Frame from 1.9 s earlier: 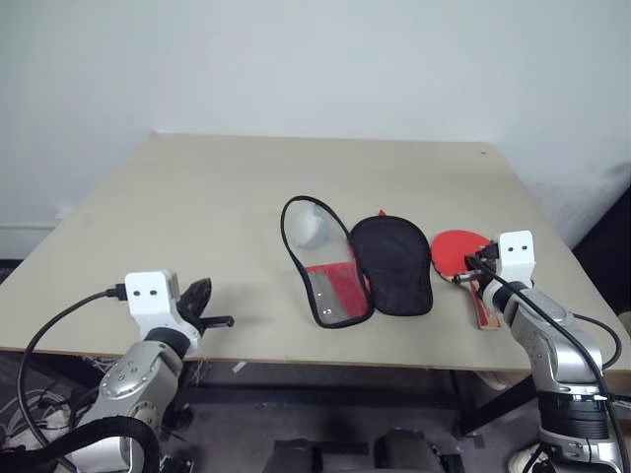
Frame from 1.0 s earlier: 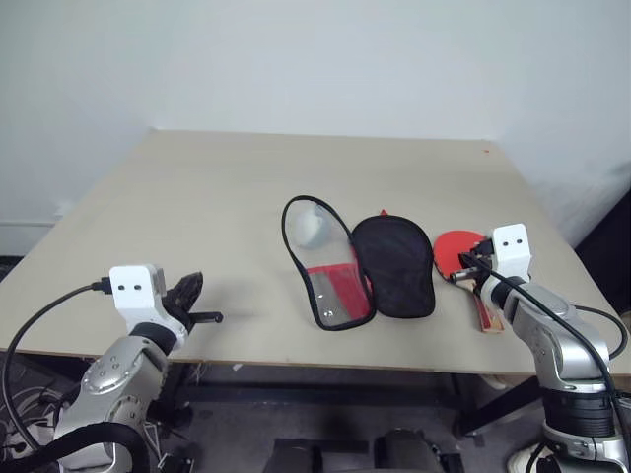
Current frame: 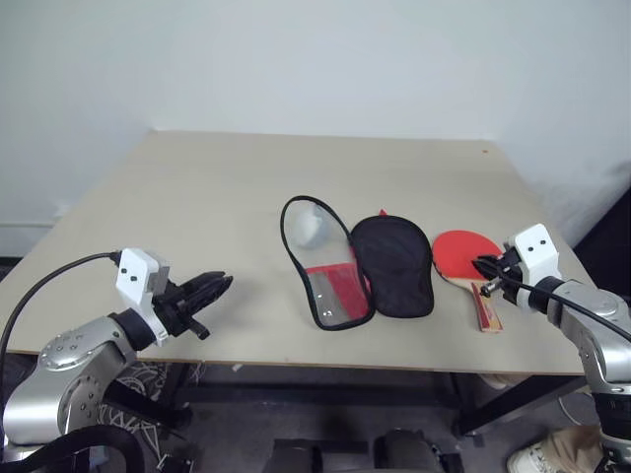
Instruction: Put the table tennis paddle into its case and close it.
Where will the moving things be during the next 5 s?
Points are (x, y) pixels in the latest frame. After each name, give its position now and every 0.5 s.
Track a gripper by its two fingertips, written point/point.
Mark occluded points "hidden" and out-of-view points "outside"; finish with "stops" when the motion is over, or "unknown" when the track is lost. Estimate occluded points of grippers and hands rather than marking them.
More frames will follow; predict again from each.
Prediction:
red table tennis paddle: (470, 271) (470, 271) (470, 271) (470, 271) (472, 272) (480, 256) (425, 252) (391, 255) (384, 254) (383, 251) (382, 247)
left gripper: (225, 273)/(233, 277) (230, 266)/(256, 288) (233, 262)/(262, 287) (235, 260)/(265, 286) (234, 258)/(264, 283) (230, 254)/(262, 278) (223, 252)/(257, 275) (222, 251)/(256, 273) stops
right gripper: (472, 262)/(477, 257) (467, 277)/(498, 260) (459, 289)/(494, 270) (457, 299)/(484, 280) (468, 302)/(485, 284) (481, 283)/(494, 262) (433, 277)/(447, 255) (399, 282)/(410, 257) (393, 276)/(405, 250) (392, 268)/(407, 241) (391, 259)/(408, 233)

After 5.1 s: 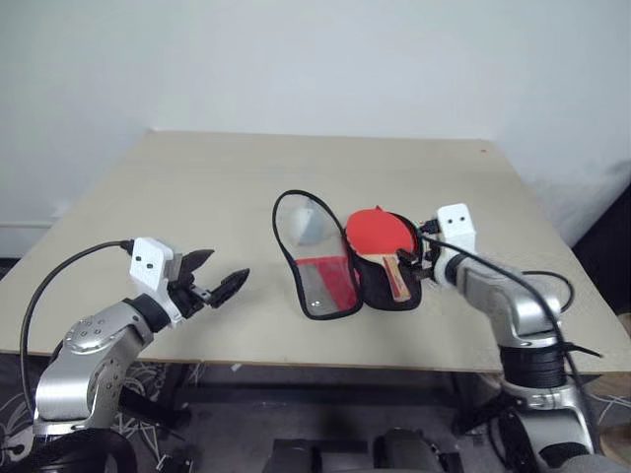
red and black paddle case: (349, 257) (358, 255) (379, 250) (390, 251) (391, 257) stops
left gripper: (214, 250)/(249, 269) (238, 247)/(277, 260) (307, 222)/(345, 235) (351, 217)/(384, 231) (363, 221)/(398, 231) (315, 271)/(338, 264) (345, 284)/(362, 276) (349, 293)/(367, 275) (356, 298)/(371, 275) (366, 294)/(380, 268) (369, 293)/(382, 265)
right gripper: (397, 251)/(417, 228) (417, 226)/(457, 208) (431, 226)/(467, 210) (453, 219)/(487, 200) (456, 217)/(488, 194) (434, 231)/(463, 206) (420, 234)/(449, 209) (414, 271)/(436, 238) (418, 286)/(436, 249) (413, 287)/(430, 251) (412, 286)/(429, 251)

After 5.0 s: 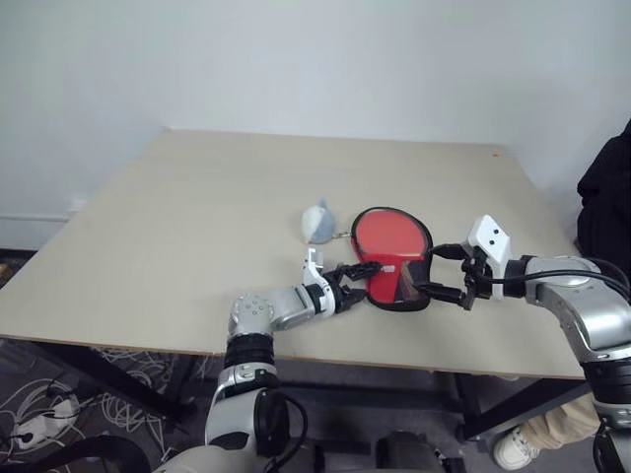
red table tennis paddle: (392, 248) (394, 248) (396, 248) (398, 248) (396, 248) (378, 279) (360, 309) (350, 325) (346, 325) stops
red and black paddle case: (391, 257) (393, 257) (396, 257) (400, 256) (398, 256) (379, 290) (360, 323) (349, 341) (345, 341) stops
blue and white plush keychain: (317, 224) (318, 224) (318, 224) (318, 224) (317, 224) (310, 239) (303, 254) (300, 261) stops
left gripper: (369, 293)/(382, 265) (373, 291)/(386, 263) (378, 289)/(388, 263) (383, 282)/(385, 276) (381, 283)/(383, 277) (355, 324)/(357, 318) (330, 365)/(332, 359) (314, 386)/(317, 378) (285, 386)/(291, 372) (249, 272)/(261, 267) (260, 259)/(275, 250)
right gripper: (412, 286)/(429, 251) (410, 287)/(426, 252) (409, 290)/(425, 254) (406, 287)/(425, 253) (405, 288)/(423, 253) (403, 287)/(420, 252) (401, 286)/(418, 252) (398, 285)/(414, 251) (395, 282)/(411, 248) (354, 292)/(370, 256) (324, 300)/(342, 268)

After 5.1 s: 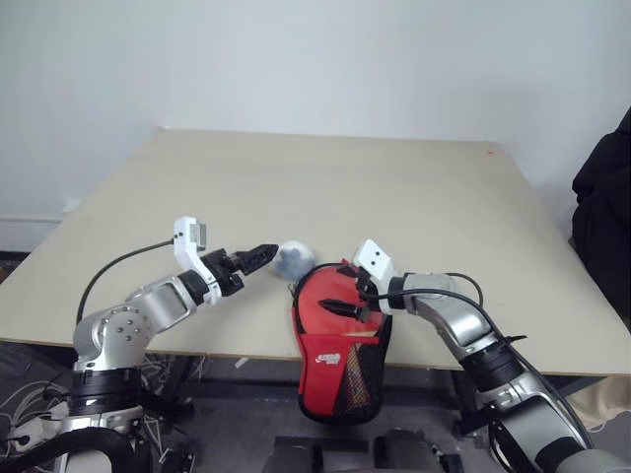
blue and white plush keychain: (295, 260) (295, 260) (294, 260) (293, 260) (285, 253) (278, 245) (277, 239) (299, 235) (333, 228) (367, 225) (382, 238)
left gripper: (262, 256)/(278, 246) (273, 262)/(288, 255) (279, 257)/(295, 252) (282, 254)/(301, 251) (276, 248)/(291, 245) (271, 242)/(281, 239) (270, 236)/(278, 233) (292, 232)/(301, 229) (328, 226)/(336, 223) (363, 222)/(371, 220) (375, 231)/(388, 229)
right gripper: (318, 302)/(336, 270) (313, 308)/(330, 277) (307, 308)/(326, 277) (303, 308)/(323, 278) (302, 311)/(323, 280) (301, 313)/(322, 281) (301, 315)/(321, 283) (302, 317)/(321, 285) stops

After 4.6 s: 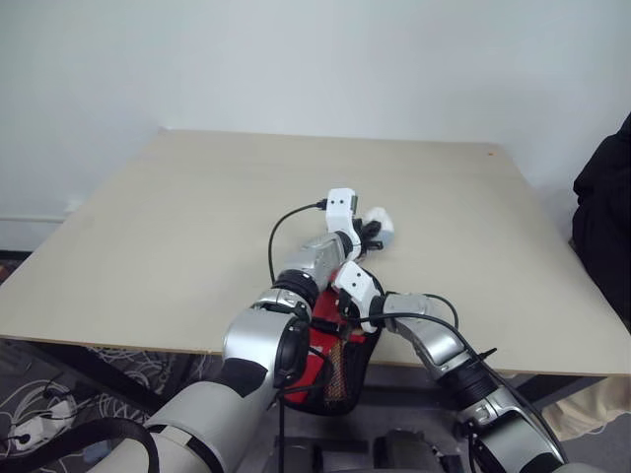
blue and white plush keychain: (376, 228) (384, 241) (392, 254) (383, 252) (370, 247) (370, 247) (368, 247) (366, 247) (363, 246) stops
left gripper: (372, 225)/(381, 223) (376, 233)/(390, 230) (380, 242)/(399, 238) (347, 241)/(370, 245) (313, 252)/(340, 265) (315, 268)/(343, 282) (319, 278)/(347, 295) (315, 277)/(343, 294) (310, 280)/(338, 298) (311, 280)/(340, 300) (315, 280)/(342, 300)
right gripper: (305, 319)/(321, 285) (303, 320)/(321, 286) (302, 321)/(320, 287) (307, 321)/(325, 286) (321, 318)/(338, 286) (353, 289)/(368, 257) (369, 256)/(385, 225) (350, 255)/(368, 228) (348, 252)/(366, 232) (352, 246)/(367, 230) (356, 239)/(367, 227)

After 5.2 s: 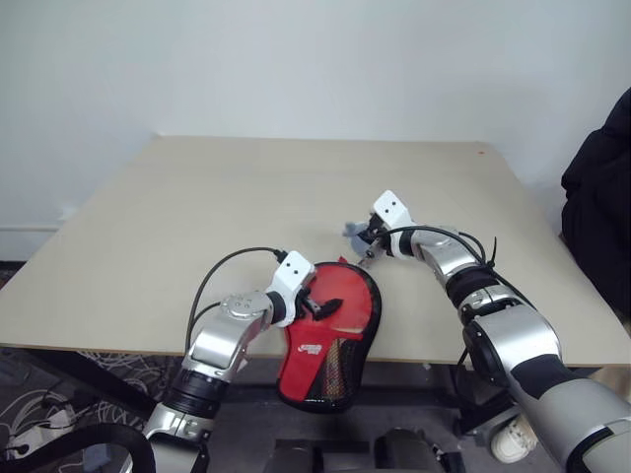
red table tennis paddle: (331, 321) (338, 321) (344, 320) (348, 320) (348, 320) (349, 321) (352, 323) stops
red and black paddle case: (329, 336) (335, 335) (341, 334) (345, 333) (345, 333) (346, 334) (348, 336) stops
blue and white plush keychain: (364, 239) (382, 246) (401, 253) (409, 257) (400, 263) (402, 267) (416, 272) (427, 278) (432, 285) (436, 278) (429, 275)
left gripper: (315, 280)/(344, 301) (319, 281)/(347, 302) (323, 281)/(349, 304) (331, 279)/(357, 303) (342, 276)/(369, 300) (348, 276)/(374, 300) (350, 277)/(376, 304) stops
right gripper: (357, 235)/(367, 225) (376, 241)/(386, 231) (395, 248)/(405, 238) (403, 253)/(414, 243) (394, 258)/(406, 249) (396, 263)/(408, 253) (410, 268)/(421, 258) (422, 275)/(433, 264) (426, 282)/(437, 269) (427, 280)/(441, 258) (438, 258)/(446, 220)

